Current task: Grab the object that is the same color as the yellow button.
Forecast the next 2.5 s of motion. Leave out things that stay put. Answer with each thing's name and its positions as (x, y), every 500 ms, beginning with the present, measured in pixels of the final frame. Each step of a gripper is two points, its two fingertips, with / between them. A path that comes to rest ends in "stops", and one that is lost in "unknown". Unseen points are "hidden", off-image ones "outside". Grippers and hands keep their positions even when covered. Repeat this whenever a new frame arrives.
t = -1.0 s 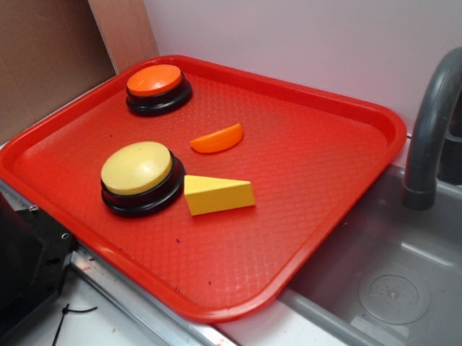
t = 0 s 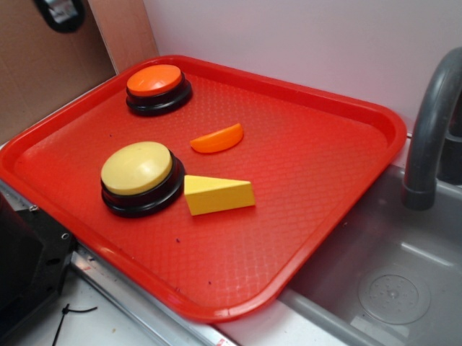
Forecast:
robot's right gripper: outside/(87, 25) (149, 55)/(159, 95) (185, 111)/(196, 154) (206, 162)/(218, 207) (212, 191)/(223, 237) (214, 206)/(221, 235)

